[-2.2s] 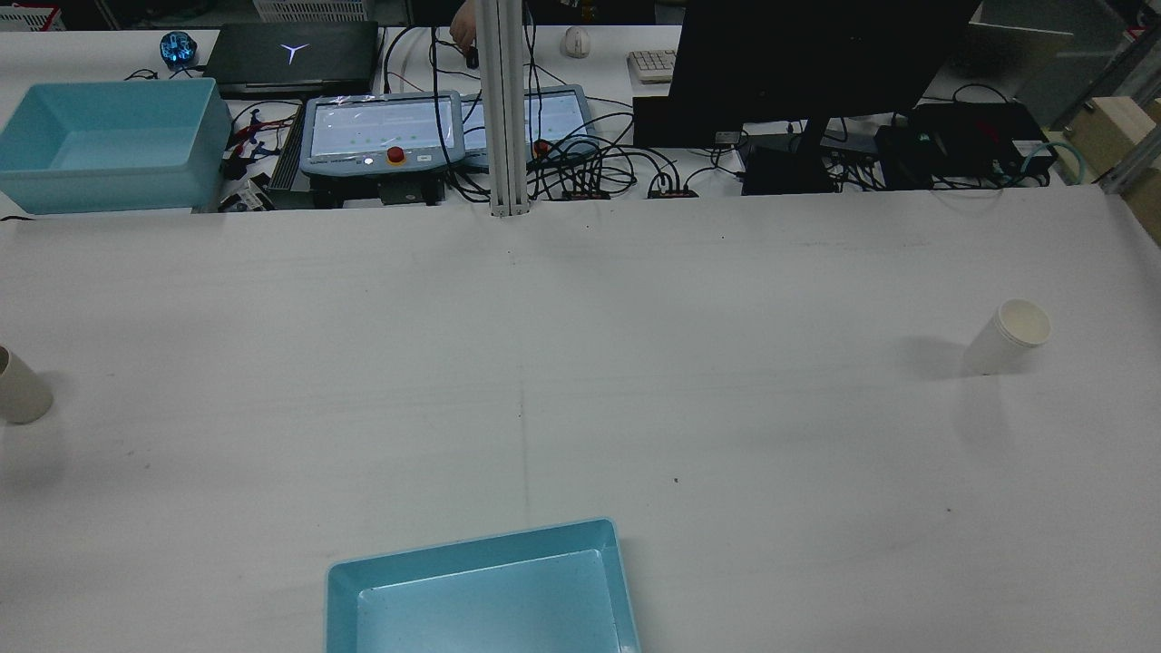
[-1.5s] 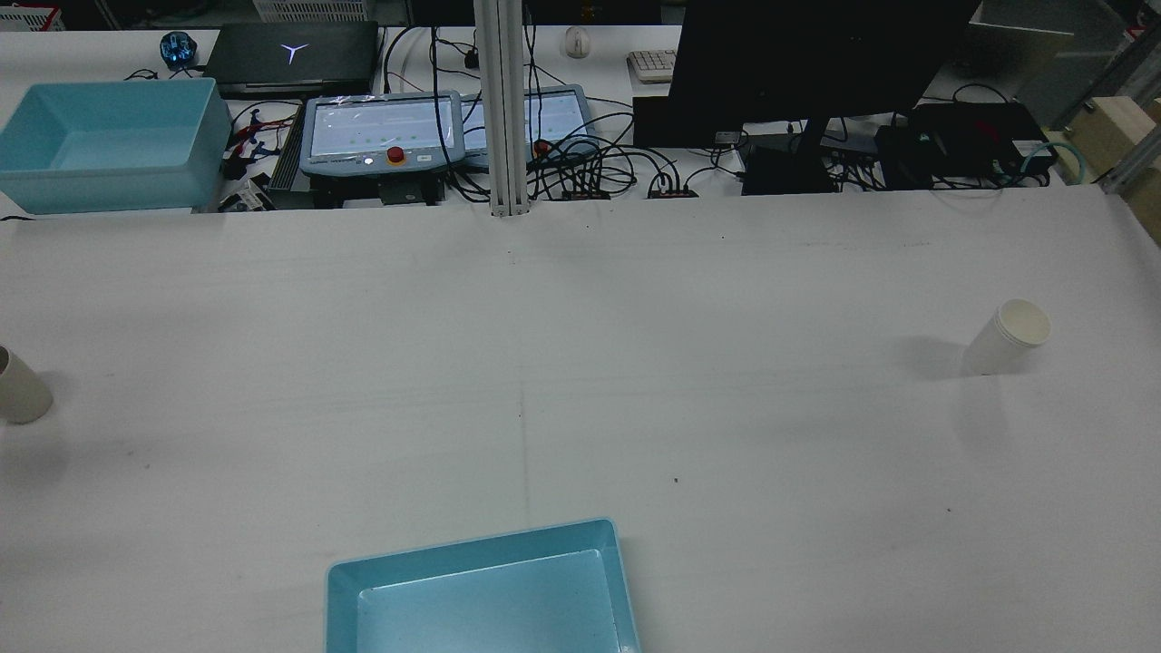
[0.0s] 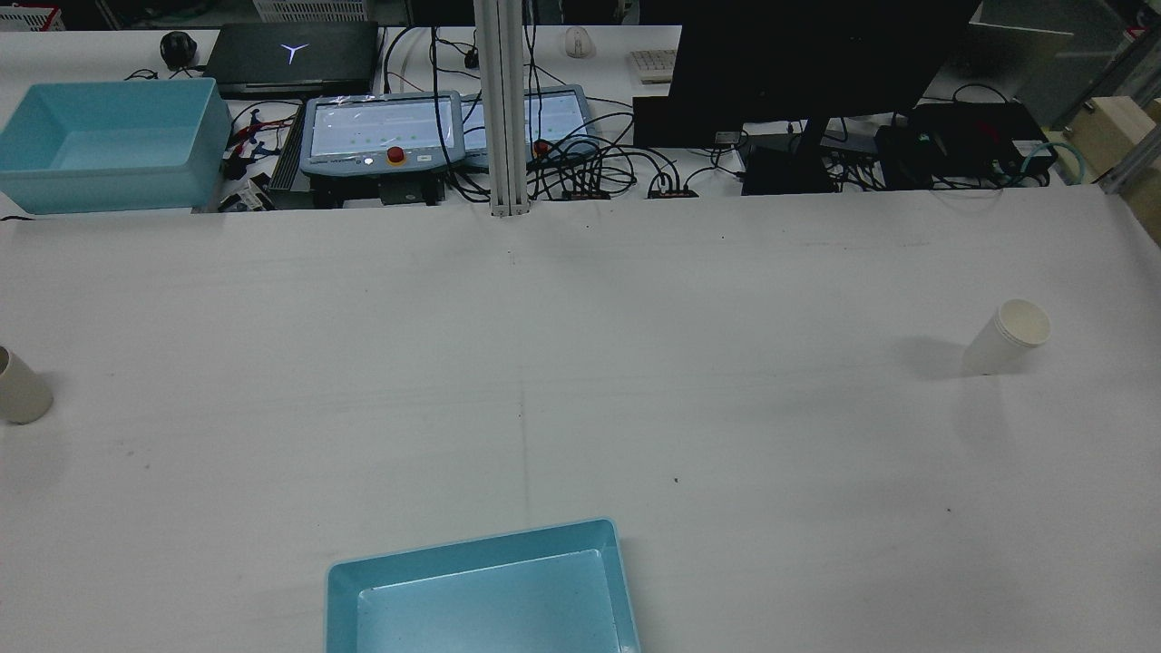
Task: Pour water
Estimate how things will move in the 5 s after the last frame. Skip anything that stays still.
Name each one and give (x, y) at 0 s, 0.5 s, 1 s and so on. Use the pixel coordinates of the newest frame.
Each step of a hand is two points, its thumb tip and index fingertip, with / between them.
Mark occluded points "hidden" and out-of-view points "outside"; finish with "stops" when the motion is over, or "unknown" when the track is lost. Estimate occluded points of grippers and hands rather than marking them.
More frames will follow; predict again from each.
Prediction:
left robot hand: outside outside outside outside outside (5, 444)/(5, 332) (15, 444)/(14, 333) (29, 443)/(30, 335) (38, 440)/(40, 350) (45, 431)/(40, 364) (55, 409)/(42, 353)

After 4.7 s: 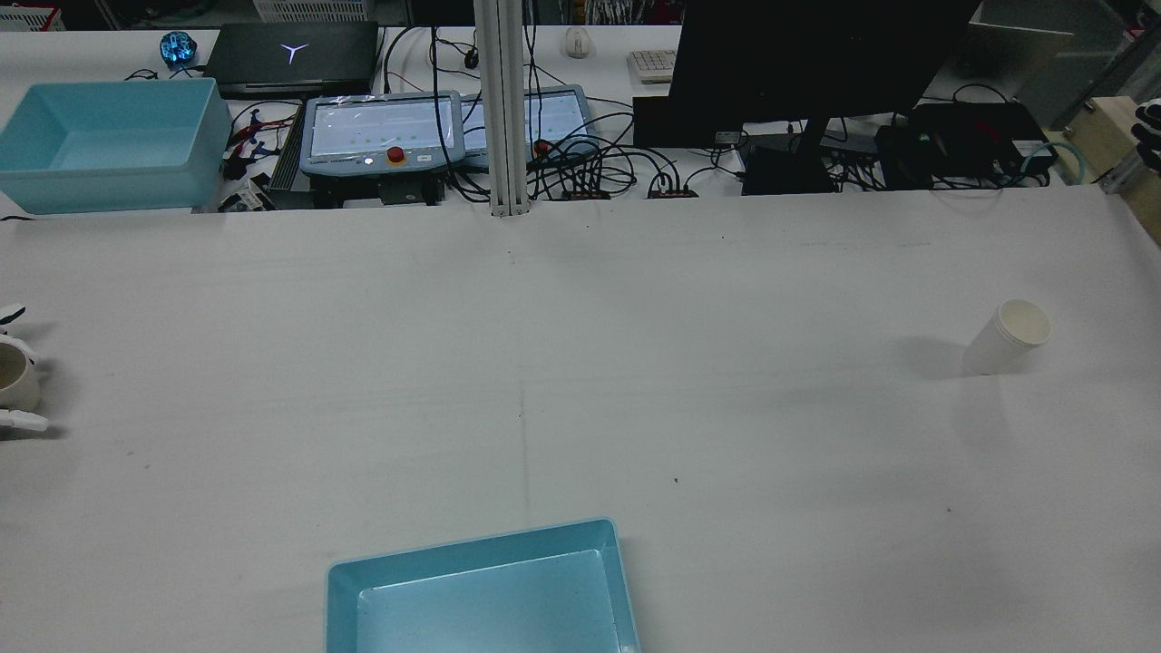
beige cup: (13, 377) (19, 360) (38, 316) (51, 294) (62, 289) (73, 290) (77, 290) (72, 291) (66, 292) (59, 295) (50, 300)
left robot hand: (47, 424)/(38, 363) (62, 396)/(47, 344) (91, 342)/(82, 300) (107, 322)/(102, 276) (120, 316)/(113, 271) (130, 320)/(125, 274) (133, 320)/(128, 276) (128, 320)/(125, 276) (123, 322)/(119, 277) (115, 325)/(111, 279) (106, 328)/(101, 282)
right robot hand: (1141, 152)/(1132, 129) (1147, 149)/(1138, 124) (1159, 145)/(1154, 129) outside outside (1116, 336)/(1083, 259) (1088, 339)/(1057, 259) (1036, 353)/(1008, 272) (1006, 371)/(974, 287) (991, 387)/(964, 308) (992, 404)/(976, 337)

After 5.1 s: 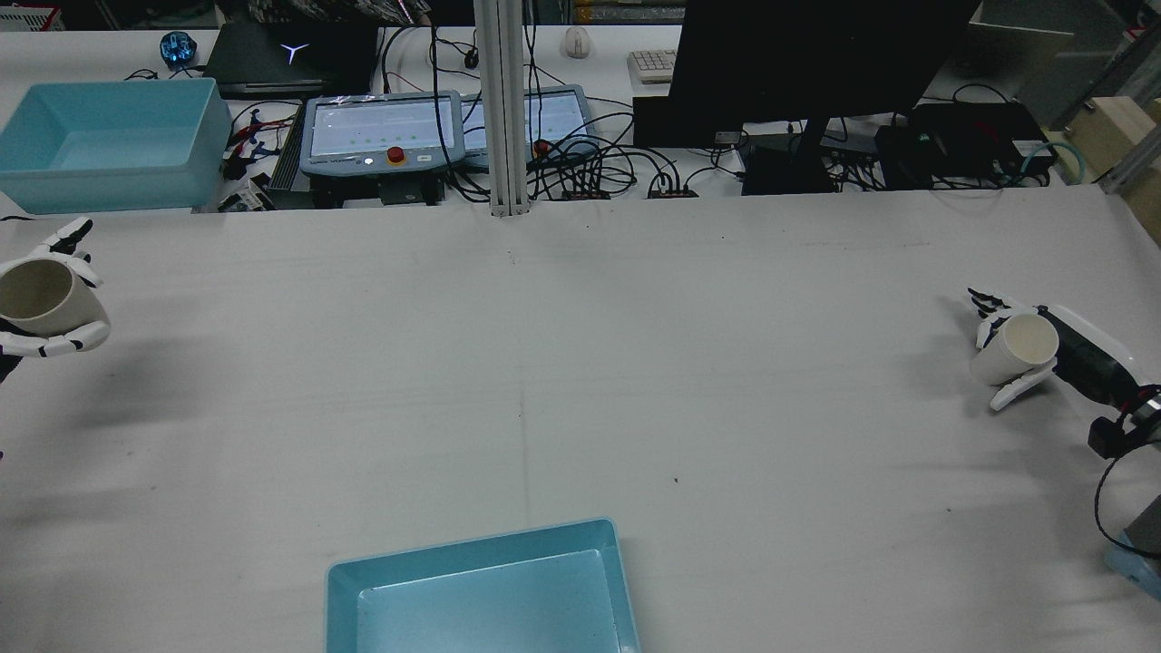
beige cup: (49, 301) (144, 318) (240, 335) (369, 370) (468, 392) (505, 396) (535, 408) (570, 402) (619, 372) (629, 368) (629, 370)
white paper cup: (1016, 350) (1038, 314) (1060, 278) (1044, 227) (966, 197) (894, 233) (870, 301) (837, 317) (778, 307) (762, 345) (776, 360)
left robot hand: (105, 328)/(100, 283) (194, 349)/(193, 303) (282, 370)/(286, 323) (405, 407)/(410, 358) (500, 429)/(506, 379) (535, 433)/(540, 382) (562, 445)/(566, 391) (598, 440)/(603, 382) (636, 419)/(643, 344) (644, 414)/(653, 338) (644, 417)/(655, 341)
right robot hand: (992, 406)/(978, 341) (1004, 369)/(998, 303) (1015, 332)/(1018, 264) (991, 284)/(999, 216) (918, 257)/(923, 190) (865, 294)/(861, 230) (860, 356)/(854, 299) (837, 371)/(828, 313) (788, 365)/(772, 303) (773, 398)/(761, 334) (784, 409)/(773, 345)

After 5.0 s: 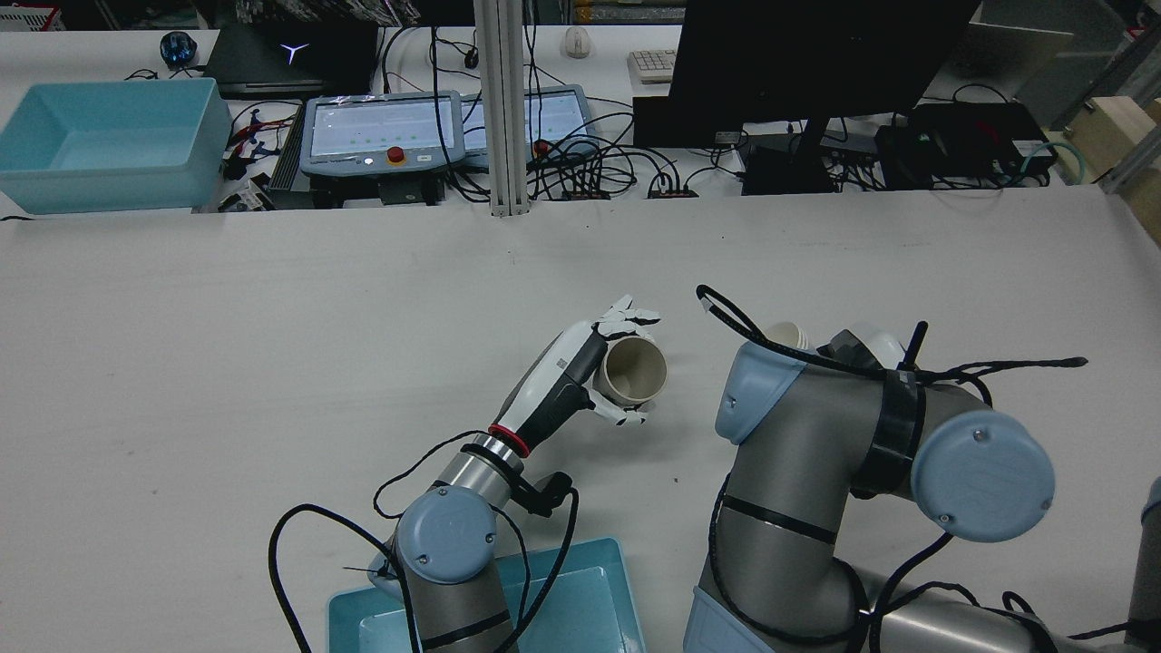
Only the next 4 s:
beige cup: (629, 370) (629, 369) (616, 351) (547, 311) (484, 276) (384, 265) (230, 284) (78, 313) (25, 352)
white paper cup: (776, 359) (780, 361) (832, 305) (831, 296) (647, 361) (538, 381) (514, 360) (498, 349) (502, 352)
left robot hand: (644, 417)/(655, 341) (646, 416)/(655, 340) (633, 398)/(642, 322) (565, 360)/(576, 282) (504, 326)/(516, 252) (407, 313)/(421, 250) (261, 324)/(274, 272) (120, 345)/(126, 298) (65, 381)/(65, 337)
right robot hand: (784, 408)/(773, 345) (786, 410)/(778, 347) (834, 355)/(831, 289) (862, 299)/(868, 232) (859, 327)/(878, 251) (914, 347)/(930, 269) (1001, 357)/(995, 278) (1076, 355)/(1050, 277) (1159, 299)/(1150, 250)

